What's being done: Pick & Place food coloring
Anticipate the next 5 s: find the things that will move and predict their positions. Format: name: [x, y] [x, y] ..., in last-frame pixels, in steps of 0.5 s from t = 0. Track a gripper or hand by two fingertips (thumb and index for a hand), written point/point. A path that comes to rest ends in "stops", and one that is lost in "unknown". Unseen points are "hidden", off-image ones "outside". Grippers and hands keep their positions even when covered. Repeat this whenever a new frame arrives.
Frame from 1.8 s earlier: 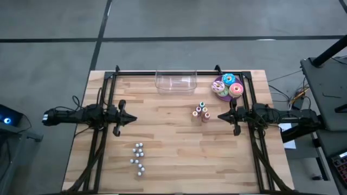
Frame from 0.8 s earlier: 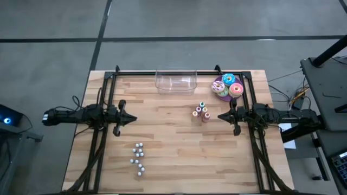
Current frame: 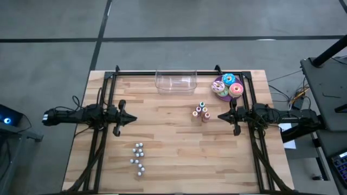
robot's right gripper: [217, 117]/[217, 117] [217, 117]/[217, 117] [217, 117]/[217, 117] [217, 117]/[217, 117] [217, 117]/[217, 117] [217, 117]/[217, 117] [220, 113]/[220, 113] [245, 99]/[245, 99] [277, 85]/[277, 85] [292, 70]/[292, 70] [274, 63]/[274, 63]

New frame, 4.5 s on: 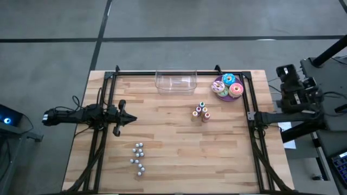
robot's right gripper: [292, 70]/[292, 70] [274, 63]/[274, 63] [245, 71]/[245, 71] [232, 81]/[232, 81] [219, 91]/[219, 91] [210, 96]/[210, 96] [208, 95]/[208, 95] [215, 95]/[215, 95] [216, 104]/[216, 104] [210, 112]/[210, 112] [209, 118]/[210, 114]

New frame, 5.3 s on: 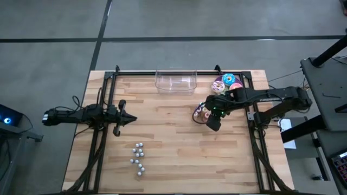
red food coloring bottle: [206, 118] [206, 118] hidden hidden hidden hidden hidden [206, 117] [204, 113] [197, 96] [191, 85]
robot's right gripper: [209, 120]/[211, 114] [207, 118]/[209, 112] [207, 117]/[209, 111] [206, 118]/[208, 113] [205, 117]/[208, 111] [206, 117]/[208, 112] [206, 117]/[208, 114] [210, 119]/[212, 116] [209, 110]/[209, 107] [202, 94]/[202, 90] [192, 83]/[193, 80]

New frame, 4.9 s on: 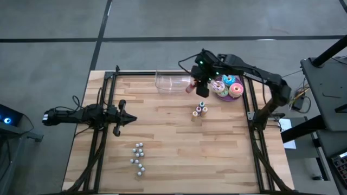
red food coloring bottle: [191, 87] [188, 77] [188, 72] [189, 72] hidden hidden hidden hidden [190, 74] stops
hand on the left: outside [204, 194]/[212, 192] [198, 187]/[208, 172] [195, 180]/[204, 166] [192, 178]/[200, 163] [191, 176]/[199, 162] [191, 176]/[198, 161] [191, 176]/[198, 161] [194, 178]/[202, 164] [200, 191]/[209, 178] [204, 194]/[213, 192]
hand on the right: outside outside [226, 191]/[230, 184] [223, 186]/[229, 180] [220, 183]/[223, 177] [218, 181]/[222, 175] [218, 181]/[221, 175] [218, 180]/[221, 174] [220, 181]/[223, 175] [227, 193]/[232, 188] outside
robot's right gripper: [194, 86]/[194, 82] [190, 74]/[191, 71] [189, 68]/[190, 65] [190, 69]/[191, 67] [190, 72]/[190, 69] [189, 72]/[190, 70] [189, 72]/[190, 70] [189, 73]/[190, 69] [189, 70]/[190, 66] [193, 70]/[194, 66] [192, 73]/[192, 67]

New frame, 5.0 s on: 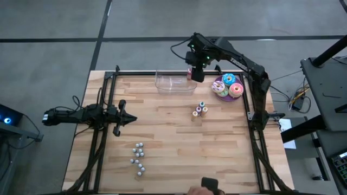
robot's right gripper: [192, 73]/[192, 67] [195, 85]/[196, 79] [207, 103]/[207, 97] [214, 114]/[214, 109] [206, 113]/[206, 108] [197, 113]/[196, 107] [194, 114]/[192, 108] [195, 113]/[192, 108] [197, 115]/[193, 107] [198, 117]/[194, 109] [197, 118]/[192, 111]

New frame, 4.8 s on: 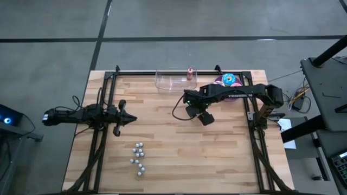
yellow food coloring bottle: [195, 116] [195, 116] [195, 116] [195, 116] [194, 115] [191, 106] [189, 84] [194, 76] [194, 74] [191, 75] [189, 77]
hand on the left: outside outside outside outside outside outside outside outside [209, 194]/[217, 191] [200, 188]/[207, 183] [192, 182]/[197, 177]
robot's right gripper: [197, 117]/[193, 109] [196, 118]/[192, 111] [196, 118]/[193, 112] [196, 117]/[193, 113] [195, 116]/[193, 113] [188, 107]/[186, 103] [193, 84]/[193, 81] [197, 75]/[197, 72] [197, 72]/[198, 69] [191, 70]/[192, 67] [191, 74]/[192, 71]

